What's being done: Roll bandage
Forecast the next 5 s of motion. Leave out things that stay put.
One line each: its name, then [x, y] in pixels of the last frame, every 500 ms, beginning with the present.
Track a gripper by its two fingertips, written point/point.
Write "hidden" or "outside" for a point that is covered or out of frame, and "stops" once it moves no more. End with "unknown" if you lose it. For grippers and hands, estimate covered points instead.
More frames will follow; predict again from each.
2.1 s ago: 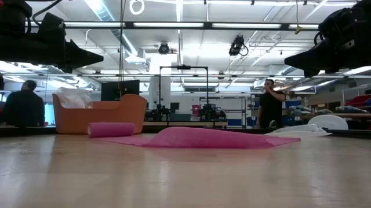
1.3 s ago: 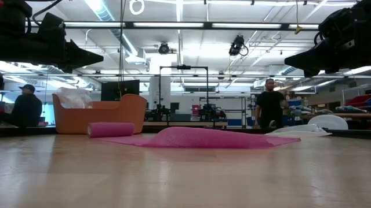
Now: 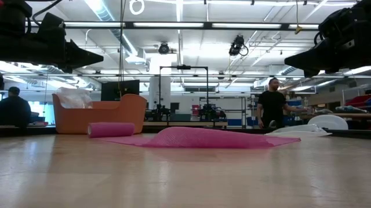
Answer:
robot's left gripper: [103, 59]/[103, 59] [103, 59]/[103, 59] [103, 59]/[103, 59] [103, 59]/[103, 59] [103, 59]/[103, 59] [103, 59]/[103, 59] [103, 59]/[103, 59] [99, 31]/[99, 31] [95, 20]/[95, 20] [114, 22]/[114, 21] [164, 36]/[164, 32]

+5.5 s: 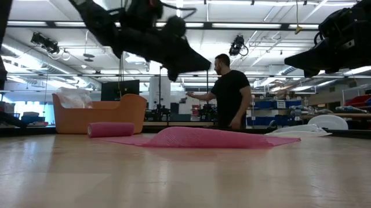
pink bandage roll: [187, 136] [187, 136] [187, 136] [187, 136] [187, 136] [187, 136] [187, 136] [187, 136] [187, 136] [188, 137] [201, 135]
robot's left gripper: [211, 69]/[212, 66] [237, 103]/[238, 103] [243, 119]/[245, 119] [249, 115]/[252, 115] [248, 119]/[252, 119] [250, 116]/[254, 116] [253, 113]/[257, 113] [245, 122]/[249, 122] [249, 131]/[253, 131] [257, 138]/[261, 137] [261, 137]/[262, 137]

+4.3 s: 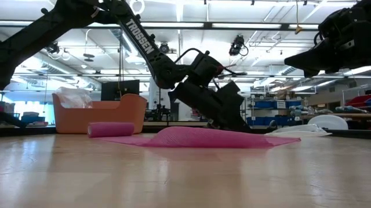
pink bandage roll: [187, 136] [189, 137] [219, 131] [246, 121] [251, 113] [259, 135] [238, 149] [232, 151] stops
robot's left gripper: [250, 134]/[253, 134] [260, 139]/[262, 139] [276, 104]/[277, 104] [303, 60]/[303, 60] [325, 25]/[325, 24] outside outside [329, 4]/outside [196, 29]/[206, 22] [153, 51]/[153, 51] [157, 85]/[158, 85]

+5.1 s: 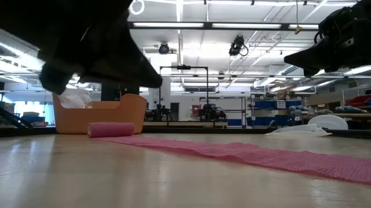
pink bandage roll: [232, 151] [232, 151] [232, 151] [232, 151] [232, 151] [232, 151] [233, 151] [234, 151] [237, 151] [237, 147] [234, 142]
robot's left gripper: [161, 80]/[162, 80] [152, 43]/[152, 43] [109, 82]/[109, 82] [92, 111]/[92, 111] [79, 121]/[81, 121] [81, 130]/[87, 126] [82, 132]/[88, 129] [90, 132]/[96, 130] [108, 128]/[113, 127] [127, 117]/[128, 117] [143, 81]/[143, 81]

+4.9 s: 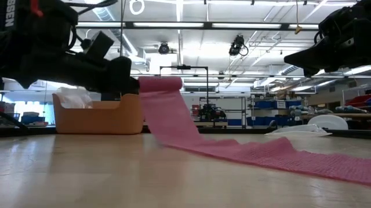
pink bandage roll: [233, 142] [236, 141] [236, 141] [233, 142] [231, 142] [230, 142] [230, 142] [229, 143] [231, 135] [226, 77] [180, 70]
robot's left gripper: [141, 84]/[141, 84] [147, 78]/[147, 78] [153, 82]/[153, 82] [153, 89]/[153, 89] [150, 92]/[150, 92] [152, 94]/[152, 94] [153, 96]/[153, 96] [152, 99]/[153, 99] [152, 100]/[152, 100] [149, 111]/[149, 111] [148, 115]/[148, 115]
robot's right gripper: [284, 60]/[283, 60] [283, 46]/[282, 46] [284, 28]/[284, 28] [283, 42]/[282, 42] [288, 23]/[287, 24] outside/[370, 34] outside outside outside outside outside

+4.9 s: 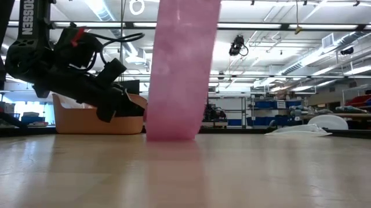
pink bandage roll: [180, 70] [176, 70] [180, 58] [182, 53] [184, 49] [185, 44] [190, 51] [194, 58] [195, 60] [188, 44] [170, 5]
robot's left gripper: [149, 113]/[149, 113] [148, 113]/[148, 113] [153, 99]/[153, 99] [151, 81]/[151, 81] [152, 13]/[152, 13] [144, 71]/[143, 70] [154, 40]/[153, 39] [167, 81]/[167, 80] [155, 114]/[155, 114] [158, 72]/[158, 72] outside

